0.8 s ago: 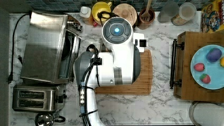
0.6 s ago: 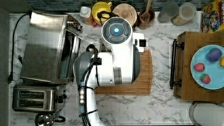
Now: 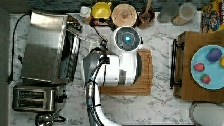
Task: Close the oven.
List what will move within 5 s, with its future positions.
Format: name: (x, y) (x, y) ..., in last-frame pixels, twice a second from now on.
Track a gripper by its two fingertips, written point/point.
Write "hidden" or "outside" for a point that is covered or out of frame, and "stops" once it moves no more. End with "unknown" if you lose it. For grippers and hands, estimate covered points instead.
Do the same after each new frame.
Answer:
glass toaster oven door: (89, 62) (89, 62) (89, 62) (89, 62) (89, 62) (89, 62) (89, 62) (89, 62) (89, 62) (88, 61) (85, 60)
gripper: (114, 52)/(111, 50) (117, 63)/(114, 62) (122, 66)/(120, 65) (114, 64)/(111, 63) (111, 65)/(109, 65) (108, 65)/(106, 65) (105, 64)/(103, 63) (105, 63)/(103, 63) (104, 63)/(102, 63) (103, 63)/(100, 62) (99, 61)/(96, 60)

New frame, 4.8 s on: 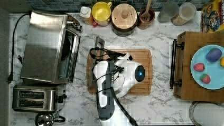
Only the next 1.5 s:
glass toaster oven door: (87, 61) (81, 59) (74, 58) (68, 56)
gripper: (100, 62)/(98, 61) (94, 60)/(92, 59) (73, 56)/(69, 56) (50, 60)/(46, 60)

